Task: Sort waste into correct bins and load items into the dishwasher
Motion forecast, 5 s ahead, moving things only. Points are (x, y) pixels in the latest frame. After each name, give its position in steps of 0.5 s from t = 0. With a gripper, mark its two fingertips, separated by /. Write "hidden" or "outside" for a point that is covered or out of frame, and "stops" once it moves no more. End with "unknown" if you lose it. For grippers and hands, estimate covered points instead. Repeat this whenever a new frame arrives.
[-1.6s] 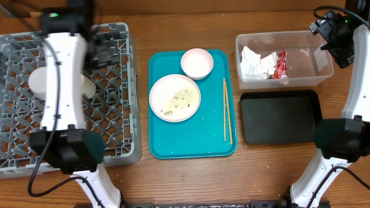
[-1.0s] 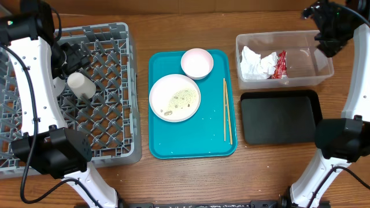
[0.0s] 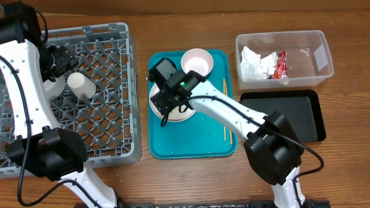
pale pink plate: (175, 98) (175, 98) (175, 98) (175, 98) (175, 98) (179, 99) (187, 104) (192, 107) stops
robot's right gripper: (158, 105)/(173, 94) (155, 126)/(163, 115) (161, 126)/(167, 117) (168, 127)/(177, 118) (167, 122)/(175, 115) (172, 125)/(177, 121) (179, 130)/(182, 128) (152, 111)/(172, 100) (164, 97)/(177, 96) (158, 107)/(170, 106) (164, 108)/(171, 108)

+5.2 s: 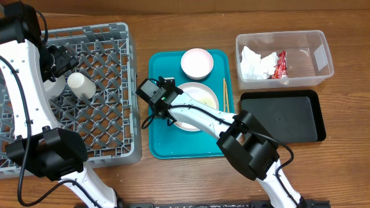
pale pink plate: (193, 106) (194, 103) (196, 100) (197, 98) (202, 99) (205, 96) (213, 88) (231, 87) (251, 92) (265, 93) (274, 92)
robot's right gripper: (165, 108)/(170, 108) (169, 107)/(169, 107) (174, 102)/(174, 102) (174, 98)/(174, 98) (178, 99)/(178, 99) (181, 97)/(182, 97) (188, 90)/(188, 90) (201, 83)/(201, 83) (227, 77)/(227, 77) (256, 73)/(256, 73) (274, 66)/(274, 66)

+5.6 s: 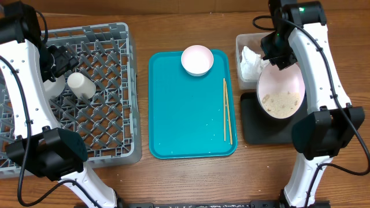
pale pink plate: (281, 90) (280, 90) (279, 87) (279, 84) (278, 83) (277, 85) (276, 86) (278, 86) (276, 82) (274, 79) (278, 84)
robot's right gripper: (274, 63)/(274, 63) (275, 63)/(275, 63) (277, 60)/(277, 60) (279, 57)/(279, 57) (283, 60)/(283, 60) (280, 58)/(280, 58) (275, 59)/(275, 59) (282, 58)/(282, 58) (280, 54)/(280, 54) (278, 50)/(278, 50) (280, 49)/(280, 49)

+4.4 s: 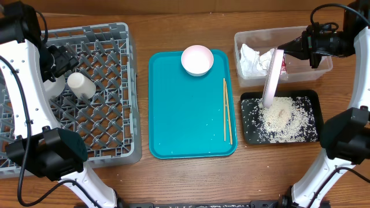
pale pink plate: (273, 78) (277, 83) (282, 89) (285, 91) (286, 90) (286, 90) (282, 94) (270, 86) (223, 72) (190, 87) (178, 100)
robot's right gripper: (278, 51)/(278, 51) (279, 49)/(279, 49) (287, 59)/(287, 59) (298, 66)/(298, 66) (298, 65)/(298, 65) (297, 65)/(297, 65) (281, 73)/(281, 73) (264, 64)/(264, 64) (195, 68)/(195, 68) (167, 83)/(167, 83) (161, 90)/(163, 91)

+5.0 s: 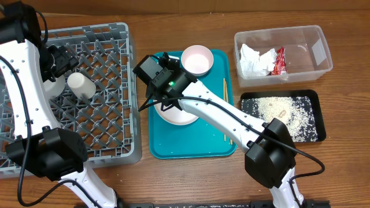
pale pink plate: (178, 100) (182, 105) (183, 106) (183, 106) (183, 106) (183, 106) (183, 106) (183, 106) (183, 106) (184, 105) (165, 79)
robot's left gripper: (47, 91)/(73, 70) (47, 91)/(73, 70) (47, 91)/(73, 70) (48, 91)/(73, 70) (108, 78)/(128, 58) (189, 81)/(216, 83) (205, 103)/(217, 107) (203, 115)/(211, 118) (207, 113)/(210, 114) (208, 113)/(208, 113) (209, 111)/(209, 111)
robot's right gripper: (161, 90)/(163, 91) (165, 90)/(179, 92) (225, 44)/(252, 59) (305, 42)/(328, 67) (315, 43)/(336, 68) stops

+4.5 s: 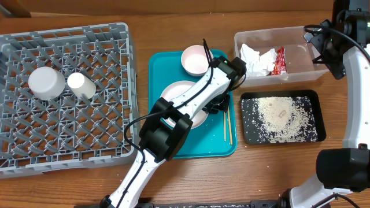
pale pink plate: (184, 105) (165, 79) (146, 53) (129, 34) (123, 44) (119, 53) (122, 57) (124, 60) stops
robot's left gripper: (208, 113)/(208, 113) (209, 111)/(209, 111) (191, 69)/(191, 69) (134, 23)/(134, 23) (128, 29)/(128, 29) (119, 43)/(119, 43) (108, 56)/(122, 42) (116, 31)/(133, 28) (185, 42)/(203, 49) (197, 57)/(212, 66) (200, 67)/(213, 75)

